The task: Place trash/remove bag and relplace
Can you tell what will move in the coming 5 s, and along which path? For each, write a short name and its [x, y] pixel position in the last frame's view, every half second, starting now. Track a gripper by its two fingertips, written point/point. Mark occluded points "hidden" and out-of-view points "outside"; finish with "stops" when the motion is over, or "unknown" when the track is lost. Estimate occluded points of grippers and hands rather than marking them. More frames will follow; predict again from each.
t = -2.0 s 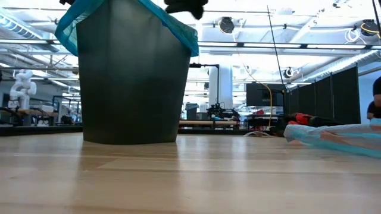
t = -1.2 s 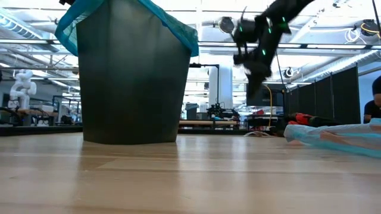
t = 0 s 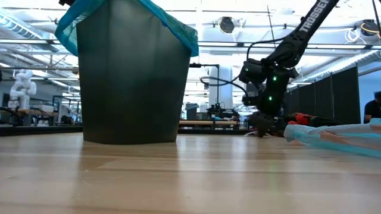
dark translucent trash bin: [132, 69] [132, 69] [132, 69] [132, 69] [132, 69] [132, 69] [132, 69] [127, 69] [120, 69] stops
teal plastic bin liner: [128, 52] [128, 52] [128, 52] [128, 52] [128, 52] [128, 52] [128, 52] [123, 51] [117, 49] [115, 43] [115, 42]
crumpled white paper: [257, 133] [249, 101] [218, 3] hidden hidden hidden hidden hidden hidden hidden hidden
robot's left gripper: [131, 24]/[131, 24] [134, 17]/[134, 17] outside outside outside outside outside outside outside outside outside
robot's right gripper: [261, 136]/[266, 129] [249, 111]/[249, 111] outside outside outside/[164, 2] outside [181, 21]/[186, 34] [172, 55]/[176, 68] [164, 43]/[164, 47] outside outside

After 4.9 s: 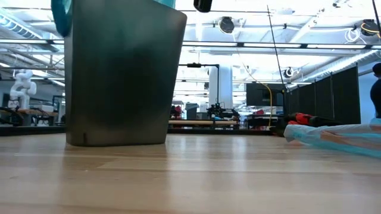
teal plastic bin liner: [115, 42] [115, 42] [115, 41] [115, 40] [116, 39] [118, 38] [120, 34] [122, 32] [122, 34] stops
robot's left gripper: outside outside outside [132, 12]/[132, 8] outside outside outside outside stops

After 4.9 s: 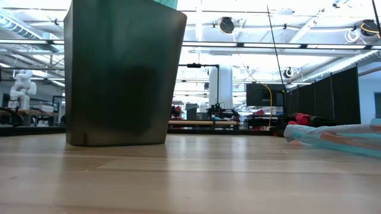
teal plastic bin liner: [122, 37] [121, 36] [122, 37] [122, 39] [120, 42] [120, 43] [120, 43] [119, 44] [119, 45] stops

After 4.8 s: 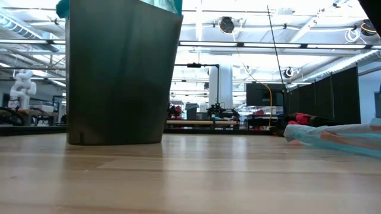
teal plastic bin liner: [120, 45] [124, 45] [126, 45] [126, 45] [126, 45] [126, 44] [125, 43] [124, 42] [124, 42] [124, 42] [123, 37]
robot's left gripper: outside outside outside outside [91, 3]/[87, 2] outside outside outside outside outside outside
robot's right gripper: outside outside outside outside outside outside outside outside [177, 14]/[183, 24] [176, 27]/[182, 37] [173, 7]/[173, 7]

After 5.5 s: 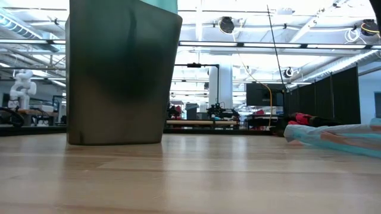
teal plastic bin liner: [122, 29] [117, 34] [116, 33] [115, 32] [115, 32] [115, 32] [114, 30] [115, 27] stops

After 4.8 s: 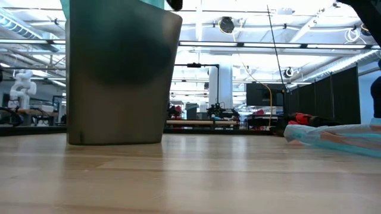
teal plastic bin liner: [115, 24] [115, 26] [115, 28] [115, 34] [114, 39] [114, 43] [114, 45] [114, 43] [113, 46] [114, 48] [114, 51]
robot's right gripper: outside outside outside outside outside [126, 11]/[126, 11] [128, 16]/[128, 16] outside outside outside outside

